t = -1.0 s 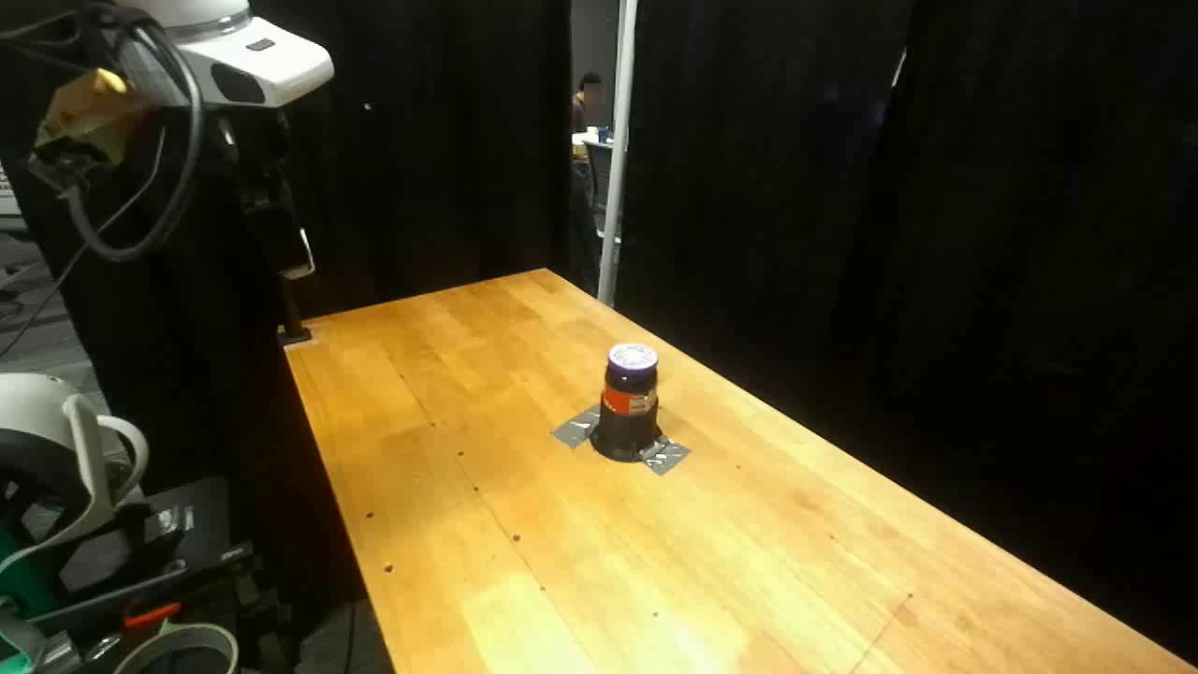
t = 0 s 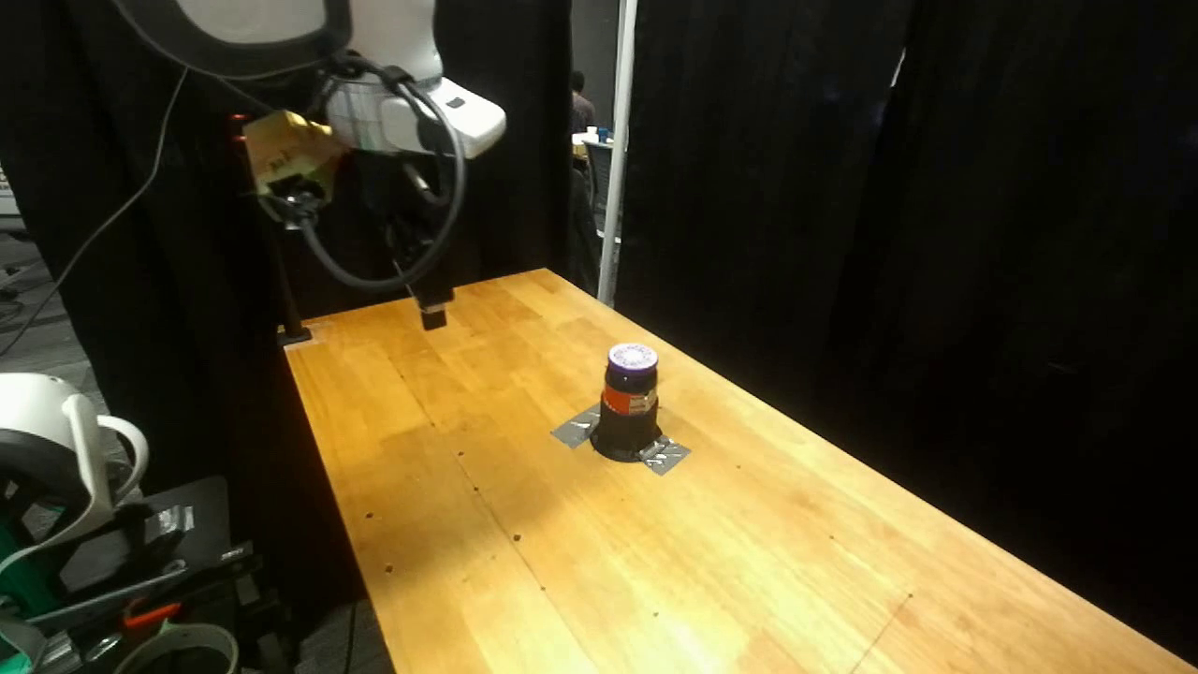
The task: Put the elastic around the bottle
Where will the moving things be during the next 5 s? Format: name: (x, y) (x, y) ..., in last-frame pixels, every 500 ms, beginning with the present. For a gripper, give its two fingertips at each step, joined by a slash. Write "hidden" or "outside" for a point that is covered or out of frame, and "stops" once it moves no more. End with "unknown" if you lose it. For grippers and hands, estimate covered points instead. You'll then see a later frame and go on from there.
thin elastic band: (421, 298) (515, 310) (608, 322) (658, 338) (666, 348) (662, 348) (651, 340) (638, 345) (636, 348) (630, 363) (615, 368)
gripper: (436, 323)/(410, 278) (546, 341)/(504, 305) (635, 349)/(583, 326) (687, 361)/(633, 340) (692, 376)/(639, 353) (684, 381)/(632, 358) (678, 364)/(628, 343) (662, 371)/(614, 348) (660, 373)/(611, 350) (653, 393)/(604, 368) (641, 395)/(592, 370)

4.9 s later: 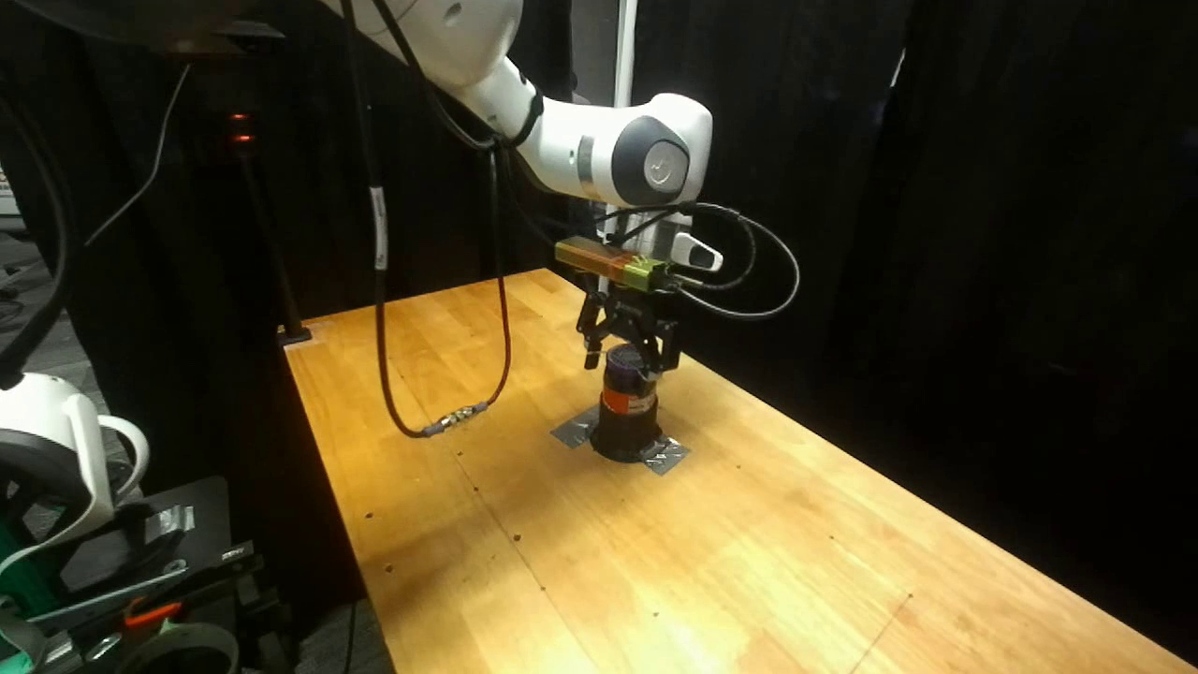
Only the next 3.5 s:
thin elastic band: (618, 367) (598, 376) (606, 382) (624, 388) stops
gripper: (642, 396)/(593, 370) (623, 401)/(575, 377) (598, 401)/(561, 383) (574, 396)/(563, 391) (604, 331)/(598, 329) (580, 293)/(575, 291) (571, 302)/(549, 293) (570, 234)/(541, 228)

